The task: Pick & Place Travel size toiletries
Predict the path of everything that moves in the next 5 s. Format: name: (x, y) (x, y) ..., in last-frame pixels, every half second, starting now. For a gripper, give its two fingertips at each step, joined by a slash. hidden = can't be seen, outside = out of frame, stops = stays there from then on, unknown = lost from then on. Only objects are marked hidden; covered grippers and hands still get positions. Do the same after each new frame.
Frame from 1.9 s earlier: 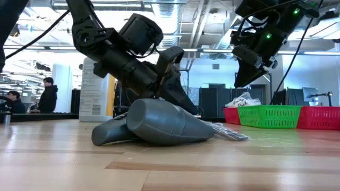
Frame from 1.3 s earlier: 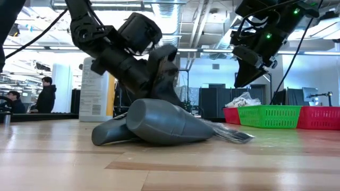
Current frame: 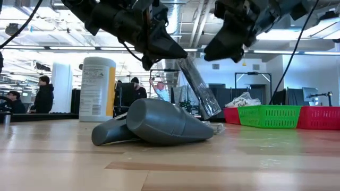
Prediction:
black comb in clear wrapper: (199, 88) (198, 89) (198, 89) (201, 84) (216, 72) (238, 74) (259, 77) (271, 85) (273, 94) (273, 101) hidden
robot's left gripper: (186, 56)/(186, 56) (186, 56)/(186, 55) (187, 55)/(187, 55) (187, 54)/(187, 54) (186, 45)/(186, 44) (174, 55)/(176, 50) (173, 57)/(174, 52) (173, 56)/(175, 51) stops
robot's right gripper: (204, 53)/(204, 59) (192, 71)/(193, 75) (191, 73)/(191, 73) (194, 72)/(194, 72) (206, 58)/(206, 58) (228, 63)/(228, 63) (252, 70)/(252, 70) (265, 78)/(265, 78) (266, 93)/(266, 93) (267, 100)/(268, 100) (265, 100)/(269, 99)

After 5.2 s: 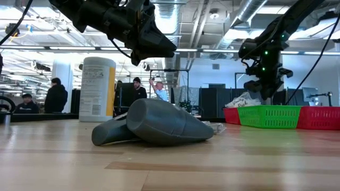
gray toiletry bottle: (168, 123) (168, 123) (168, 123) (168, 123) (168, 123) (168, 123) (168, 123) (190, 125) (189, 125) (189, 125) (196, 125)
robot's left gripper: (174, 55)/(175, 49) (173, 51)/(174, 44) (157, 53)/(157, 43) (144, 63)/(144, 53) stops
robot's right gripper: (264, 100)/(269, 98) (241, 73)/(244, 74) (223, 54)/(224, 57) (216, 69)/(212, 73) (205, 71)/(195, 77) (205, 102)/(182, 105) (194, 97)/(174, 100) (189, 128)/(169, 125) (186, 125)/(169, 124) (183, 129)/(171, 126) (188, 129)/(175, 127)

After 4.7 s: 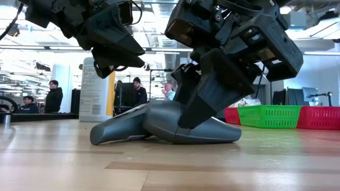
gray toiletry bottle: (189, 125) (201, 125) (212, 74) (240, 66) (262, 81) (284, 88) (303, 97) hidden hidden hidden hidden
robot's right gripper: (184, 129)/(172, 127) (195, 121)/(179, 122) (207, 69)/(193, 77) (226, 67)/(225, 70) (252, 85)/(257, 85) (271, 90)/(279, 88) (288, 97)/(298, 93) (292, 109)/(304, 106) (290, 110)/(304, 106) (285, 107)/(297, 103) (242, 77)/(248, 77)

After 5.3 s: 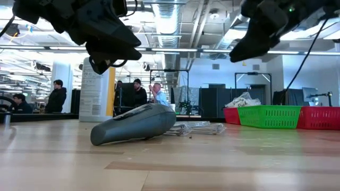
gray toiletry bottle: (134, 125) (134, 125) (134, 125) (134, 125) (133, 125) (131, 124) (129, 124) (133, 112) (137, 101) (161, 62) (174, 46)
robot's left gripper: (141, 57)/(140, 47) (139, 60)/(139, 49) (162, 74)/(164, 62) (161, 86)/(166, 65) (155, 97)/(163, 80) (160, 110)/(170, 95) (150, 131)/(156, 127) (148, 133)/(152, 135) (153, 113)/(157, 112) (178, 59)/(185, 54) (184, 49)/(191, 44)
robot's right gripper: (230, 57)/(230, 61) (222, 70)/(221, 73) (222, 71)/(222, 73) (224, 73)/(223, 75) (224, 73)/(223, 75) (224, 73)/(223, 74) (224, 73)/(223, 75) (224, 73)/(223, 75) (220, 68)/(220, 70) (212, 41)/(209, 48) (208, 23)/(202, 37)

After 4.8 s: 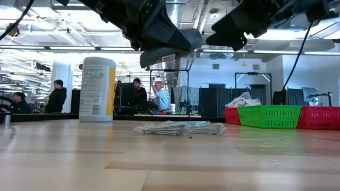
gray toiletry bottle: (172, 48) (178, 41) (187, 33) (190, 30) (193, 26) (196, 22) (197, 21) (197, 21) (201, 24) (210, 32) (220, 39)
robot's left gripper: (182, 53)/(188, 48) (188, 46)/(194, 41) (196, 35)/(203, 29) (200, 31)/(207, 24) (204, 24)/(210, 16) (209, 18)/(214, 8) (210, 18)/(214, 9) (209, 19)/(214, 8) (210, 18)/(215, 6) (208, 18)/(214, 6) (182, 17)/(185, 4)
robot's right gripper: (212, 30)/(206, 42) (204, 16)/(199, 31) (200, 17)/(196, 31) (198, 11)/(195, 26) (199, 2)/(194, 15) outside/(195, 12) outside/(195, 10) outside/(196, 9) outside/(196, 8) outside/(200, 8) (214, 22)/(210, 30)

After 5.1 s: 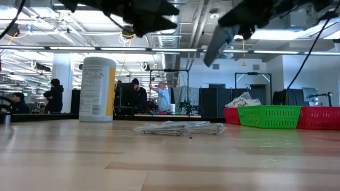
gray toiletry bottle: (222, 41) (250, 53) (279, 65) (303, 78) (303, 84) (302, 93) hidden hidden hidden hidden hidden
robot's left gripper: (177, 24)/(179, 12) (172, 34)/(173, 22) stops
robot's right gripper: (217, 25)/(215, 32) (246, 50)/(250, 55) (277, 67)/(285, 69) (293, 74)/(302, 75) (293, 80)/(302, 80) (291, 92)/(301, 91) (288, 98)/(301, 95) (281, 103)/(296, 97) (244, 82)/(254, 87) (225, 74)/(229, 84) (217, 102)/(218, 107)

